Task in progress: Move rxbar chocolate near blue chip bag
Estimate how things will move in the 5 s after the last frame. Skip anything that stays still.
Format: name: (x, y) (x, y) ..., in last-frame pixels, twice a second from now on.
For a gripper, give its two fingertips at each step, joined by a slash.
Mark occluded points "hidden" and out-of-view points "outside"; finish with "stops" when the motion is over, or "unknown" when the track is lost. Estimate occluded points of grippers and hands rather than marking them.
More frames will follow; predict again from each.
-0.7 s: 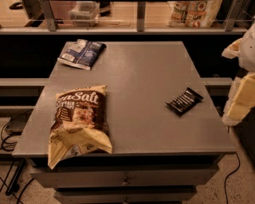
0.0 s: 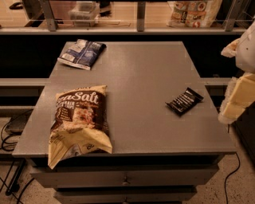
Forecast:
black chocolate rxbar: (184, 102) (184, 102) (184, 102) (184, 102) (184, 102) (184, 102) (185, 101) (184, 95) (176, 76) (167, 57) (162, 51)
robot gripper with yellow fingers: (224, 120)/(224, 53) (206, 118)/(215, 61) (194, 118)/(208, 70) (186, 120)/(202, 80) (179, 122)/(194, 88) (177, 118)/(188, 91) (178, 113)/(184, 96) (178, 106)/(181, 94) (172, 86)/(174, 75) (162, 67)/(165, 55) (157, 61)/(160, 50)

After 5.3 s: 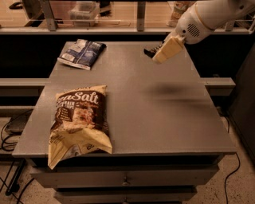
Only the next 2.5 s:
black chocolate rxbar: (161, 51) (139, 52) (121, 52) (109, 53) (101, 52) (101, 59)
robot gripper with yellow fingers: (156, 61)/(159, 50) (133, 61)/(137, 51) (114, 60)/(118, 51) (101, 59)/(106, 51) (92, 57)/(98, 49) (88, 58)/(101, 46)

